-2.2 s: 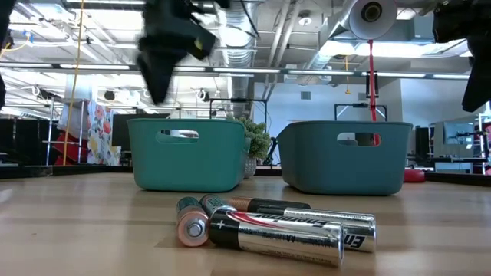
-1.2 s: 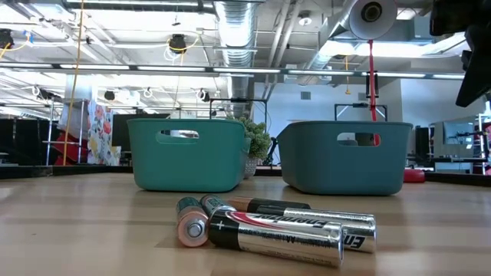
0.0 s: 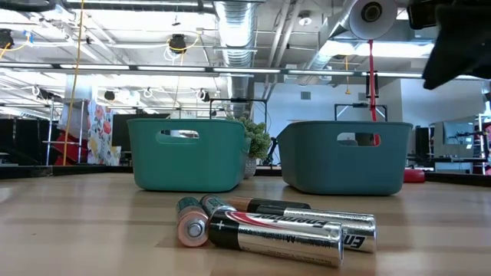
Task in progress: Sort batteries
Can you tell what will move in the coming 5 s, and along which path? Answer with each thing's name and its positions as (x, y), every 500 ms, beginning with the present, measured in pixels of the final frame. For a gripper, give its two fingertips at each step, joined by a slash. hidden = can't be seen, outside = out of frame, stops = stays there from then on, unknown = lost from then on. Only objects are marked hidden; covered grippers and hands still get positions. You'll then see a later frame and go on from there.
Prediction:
robot's left gripper: outside outside outside outside outside outside outside outside outside (231, 80)/(233, 76) (305, 113)/(307, 112)
robot's right gripper: (424, 79)/(426, 88) (414, 75)/(417, 84) (415, 76)/(417, 85) (414, 76)/(416, 86) (411, 72)/(414, 82) stops

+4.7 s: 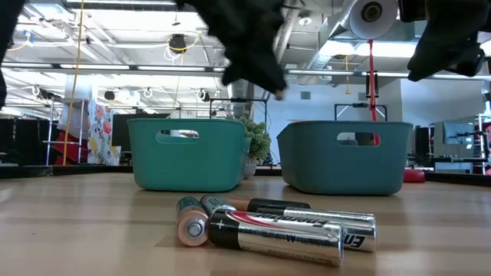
robot's left gripper: (277, 85)/(279, 83) (312, 133)/(313, 132) (312, 145)/(317, 142) (323, 127)/(329, 124) (326, 81)/(334, 72) (348, 56)/(362, 44) (349, 30)/(372, 9) outside outside outside outside
robot's right gripper: (410, 70)/(411, 79) (407, 71)/(411, 81) (391, 77)/(397, 86) (390, 77)/(396, 87) (417, 80)/(420, 89) outside outside outside outside outside outside

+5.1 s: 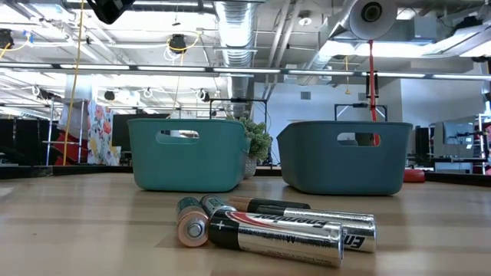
dark battery: hidden hidden hidden hidden (367, 105) (350, 139) hidden hidden hidden hidden hidden
robot's right gripper: outside outside outside (471, 83)/(471, 84) (343, 99)/(343, 100) (333, 143)/(333, 143) (329, 141)/(331, 143) (365, 65)/(368, 74) outside outside outside

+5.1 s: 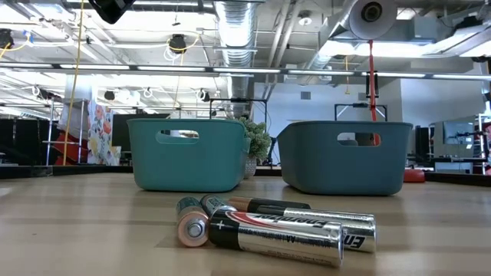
silver and black battery: hidden hidden hidden hidden (399, 48) (265, 37) hidden hidden hidden hidden hidden
robot's left gripper: outside outside outside outside outside outside outside outside outside (152, 2)/outside (152, 3)/outside
robot's right gripper: outside outside outside outside (379, 39)/(380, 40) (239, 48)/(240, 48) (204, 125)/(205, 126) (201, 150)/(206, 152) (208, 115)/(218, 122) outside/(301, 11) outside

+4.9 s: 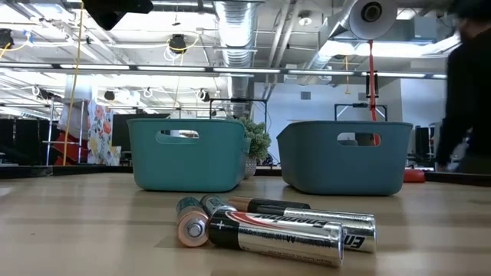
robot's right gripper: outside/(452, 14) outside outside outside outside outside outside (489, 81)/(489, 81) (333, 126)/(333, 126) (329, 173)/(330, 173) (332, 163)/(336, 164)

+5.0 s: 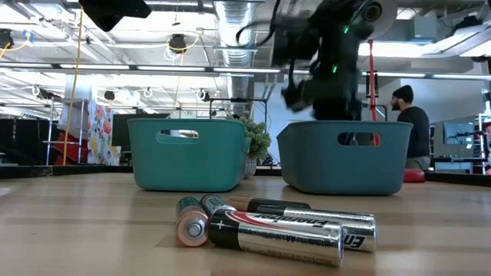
robot's right gripper: (332, 163)/(336, 164) (439, 99)/(439, 102) outside outside outside outside outside (360, 35)/(361, 36) (232, 70)/(233, 71) (217, 156)/(218, 157) (210, 148)/(218, 150)

